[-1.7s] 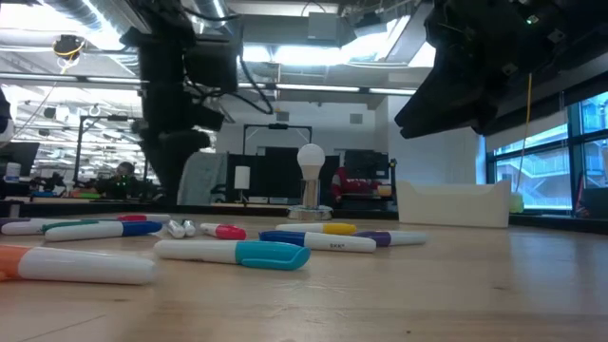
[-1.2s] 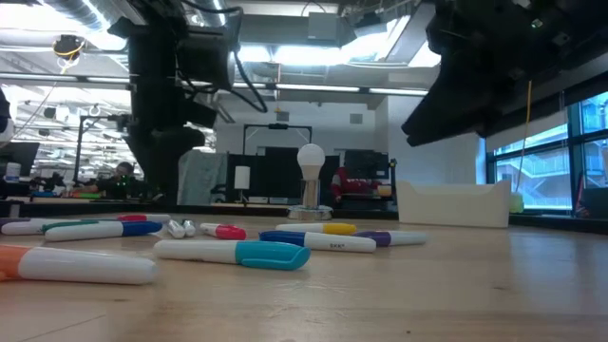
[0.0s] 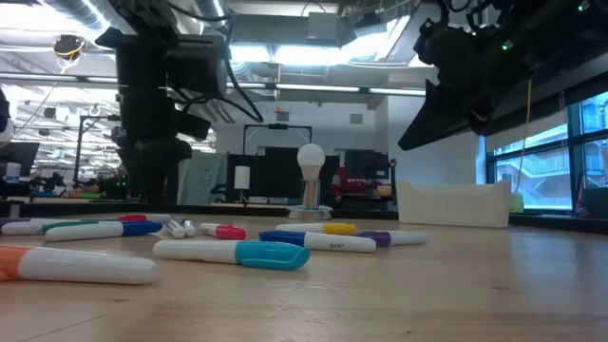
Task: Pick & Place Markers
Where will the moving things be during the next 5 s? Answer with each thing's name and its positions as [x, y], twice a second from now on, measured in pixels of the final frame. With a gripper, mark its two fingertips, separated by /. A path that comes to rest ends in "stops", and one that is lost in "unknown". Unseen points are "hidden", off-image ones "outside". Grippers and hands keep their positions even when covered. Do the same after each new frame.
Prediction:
red-capped marker: [143, 219] [139, 219] [122, 205] [87, 168] hidden hidden hidden hidden hidden hidden hidden
purple-capped marker: [34, 224] [34, 224] [34, 224] [34, 224] [34, 224] [34, 224] [34, 224] [34, 224] [34, 223] [30, 218] [20, 151]
robot's left gripper: [148, 198]/[155, 205] [153, 202]/[162, 208] [141, 226]/[145, 233] [130, 197]/[132, 198] [9, 114]/[8, 112] outside outside [66, 156]/[56, 154] [56, 217]/[44, 216] [39, 233]/[32, 236] [26, 143]/[24, 144]

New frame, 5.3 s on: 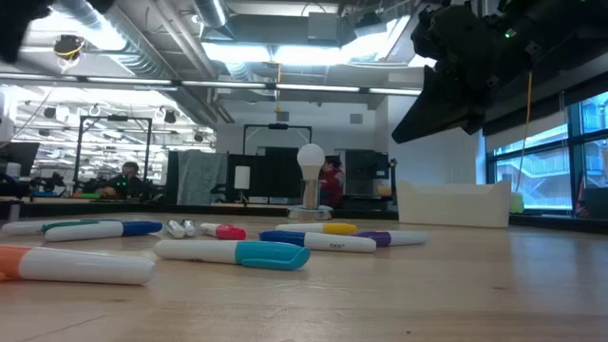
blue-capped marker: [59, 227] [59, 227] [59, 227] [59, 227] [58, 226] [58, 226] [8, 112] hidden hidden hidden hidden
robot's left gripper: [4, 60]/[4, 59] outside outside [60, 167]/[62, 165] [83, 231]/[81, 230] [72, 239]/[71, 239] outside outside outside outside [82, 91]/[88, 82]
robot's right gripper: [394, 139]/[395, 140] [367, 121]/[368, 122] [353, 101]/[354, 102] [365, 113]/[365, 114] [372, 141]/[373, 142] [374, 156]/[374, 157] stops

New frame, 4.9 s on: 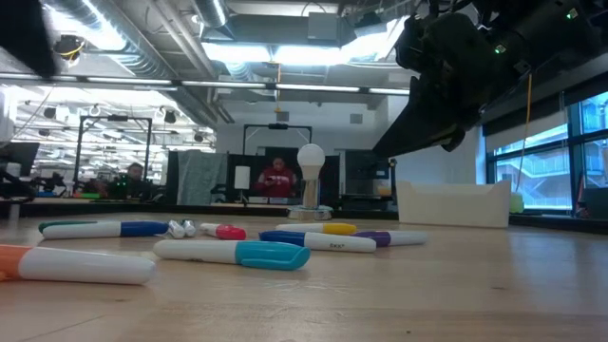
blue-capped marker: [105, 230] [105, 230] [113, 233] [120, 235] stops
robot's left gripper: [47, 82]/[51, 73] [116, 193]/[119, 200] [108, 226]/[108, 239] [160, 185]/[171, 191] [135, 180]/[149, 181] [105, 185]/[113, 186] [119, 179]/[129, 180] [137, 171]/[146, 173] [150, 169]/[161, 171] [154, 166]/[163, 165] [141, 172]/[149, 172]
robot's right gripper: [376, 155]/[376, 156] [376, 156]/[377, 156] [380, 160]/[381, 161] [378, 159]/[379, 160] [379, 159]/[379, 160] [380, 160]/[381, 161] [380, 160]/[380, 161] [378, 159]/[379, 159] [382, 163]/[383, 164] [377, 168]/[378, 169] [371, 160]/[371, 161]

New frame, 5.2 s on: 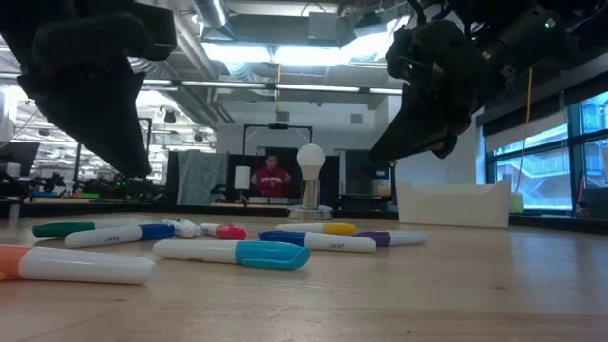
green-capped marker: [97, 230] [90, 229] [98, 222] [58, 74] hidden hidden hidden hidden hidden hidden hidden
robot's left gripper: [135, 175]/[145, 175] [107, 239]/[114, 243] [109, 229]/[111, 231] outside outside [2, 94]/[3, 95] [216, 152]/[224, 153] [282, 156]/[295, 152] [272, 158]/[278, 155] [251, 172]/[257, 173] [216, 188]/[218, 190]
robot's right gripper: [371, 160]/[371, 161] [371, 160]/[371, 161] [371, 161]/[372, 162] [386, 170]/[387, 171] [393, 170]/[393, 171] [390, 172]/[391, 172] [423, 184]/[423, 185] [429, 183]/[429, 184] [428, 186]/[428, 186] stops

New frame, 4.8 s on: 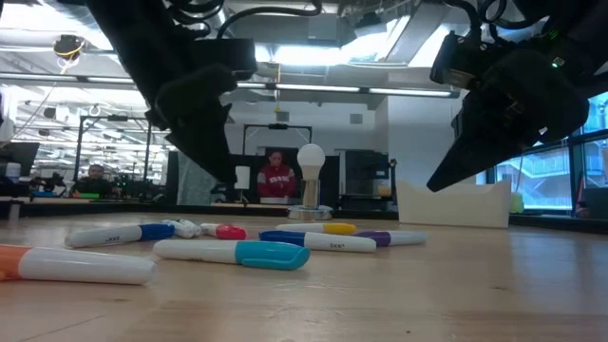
blue-capped marker: [120, 235] [120, 235] [120, 235] [120, 235] [120, 235] [119, 235] [114, 236] [112, 236] [109, 236] [95, 237] [94, 237]
red-capped marker: [222, 231] [222, 231] [222, 231] [222, 231] [222, 231] [222, 231] [221, 231] [220, 231] [219, 232] [201, 197] [106, 139]
white marker: [178, 229] [178, 229] [178, 229] [178, 229] [178, 229] [175, 229] [172, 229] [167, 229] [162, 229] [150, 229] [149, 229]
white marker with dark cap: [191, 228] [191, 228] [191, 228] [191, 228] [192, 228] [190, 229] [189, 229] [186, 229] [183, 229] [166, 229] [164, 229]
robot's left gripper: [229, 181]/[233, 183] [212, 190]/[214, 191] [206, 205]/[206, 206] [212, 199]/[222, 200] [196, 224]/[208, 226] [188, 221]/[195, 226] [217, 220]/[201, 219] [231, 230]/[211, 234] [231, 247]/[219, 251] [256, 201]/[254, 202] [109, 151]/[108, 151]
robot's right gripper: [430, 188]/[430, 188] [432, 189]/[432, 190] [414, 172]/[414, 172] [402, 157]/[403, 158] [410, 164]/[410, 165] stops

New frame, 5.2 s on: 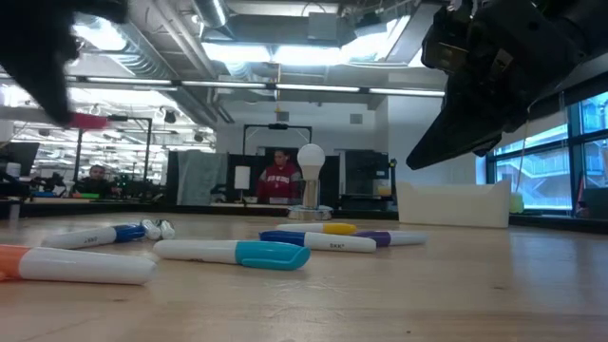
blue-capped marker: [94, 237] [94, 237] [94, 237] [94, 237] [94, 237] [94, 237] [94, 237] [94, 237] [94, 237] [78, 237] [55, 237]
white marker: [149, 229] [149, 229] [149, 229] [149, 229] [149, 229] [149, 229] [149, 229] [149, 229] [149, 229] [127, 228] [93, 227]
white marker with dark cap: [164, 229] [164, 229] [164, 229] [164, 229] [164, 229] [164, 229] [164, 229] [164, 229] [164, 229] [147, 227] [122, 224]
robot's left gripper: [70, 125]/[68, 124] outside outside outside [84, 124]/[84, 122] [142, 177]/[145, 178] [199, 194]/[205, 195] [217, 197]/[224, 197] [215, 199]/[216, 199] [186, 216]/[191, 217] [153, 233]/[156, 238]

